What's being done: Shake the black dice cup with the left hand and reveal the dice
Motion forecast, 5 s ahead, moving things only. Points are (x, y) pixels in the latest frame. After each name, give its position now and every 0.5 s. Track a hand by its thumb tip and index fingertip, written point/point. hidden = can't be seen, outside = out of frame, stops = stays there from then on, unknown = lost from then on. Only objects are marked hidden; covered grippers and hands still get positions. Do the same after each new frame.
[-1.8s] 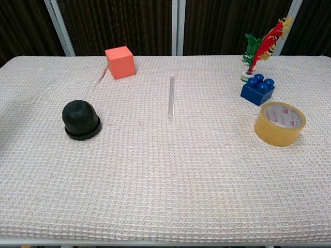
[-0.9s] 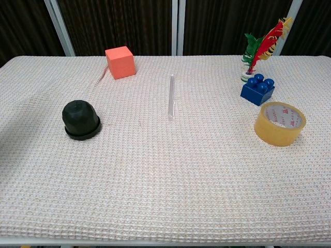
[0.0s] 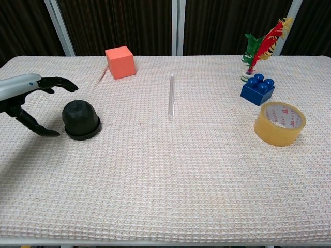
black dice cup cover: (81, 118) (81, 118) (81, 118) (81, 118) (81, 119) (82, 116) (80, 104) (80, 55) (83, 56) (85, 17) (89, 45)
black dice cup base tray: (83, 127) (83, 127) (84, 127) (83, 127) (84, 128) (85, 125) (83, 113) (83, 67) (86, 69) (87, 22) (90, 54)
left robot hand: (59, 134)/(78, 89) (71, 141)/(90, 97) (77, 144)/(96, 102) (80, 144)/(98, 103) (82, 144)/(99, 102) (84, 139)/(100, 104) (83, 128)/(97, 99) (83, 84)/(101, 53) (85, 86)/(104, 50) (89, 36)/(106, 15) (91, 69)/(108, 42)

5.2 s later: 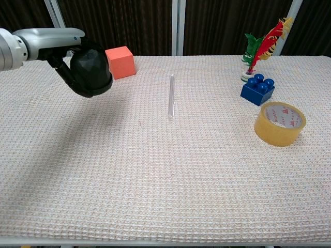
black dice cup cover: (90, 68) (121, 76) (117, 94) (74, 58) (130, 88) (67, 48) (88, 53) (112, 71) (125, 93) (108, 106) (111, 113)
black dice cup base tray: (92, 80) (123, 88) (119, 105) (77, 70) (132, 102) (70, 60) (90, 65) (114, 84) (128, 105) (110, 115) (113, 122)
left robot hand: (92, 96)/(108, 63) (118, 104)/(139, 70) (115, 121)/(136, 90) (77, 83)/(90, 54) (129, 120)/(151, 83) (70, 73)/(84, 45) (91, 79)/(105, 48) (112, 100)/(130, 65) (125, 122)/(145, 87) (109, 130)/(124, 100) (110, 135)/(127, 102)

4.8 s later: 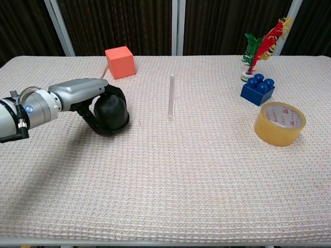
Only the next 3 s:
black dice cup cover: (111, 112) (112, 115) (113, 114) (116, 109) (95, 96) (69, 86) (33, 89)
left robot hand: (111, 134)/(126, 106) (108, 135)/(128, 97) (107, 128)/(127, 93) (112, 122)/(129, 89) (95, 102)/(108, 64) (77, 82)/(87, 39) (60, 66)/(69, 16)

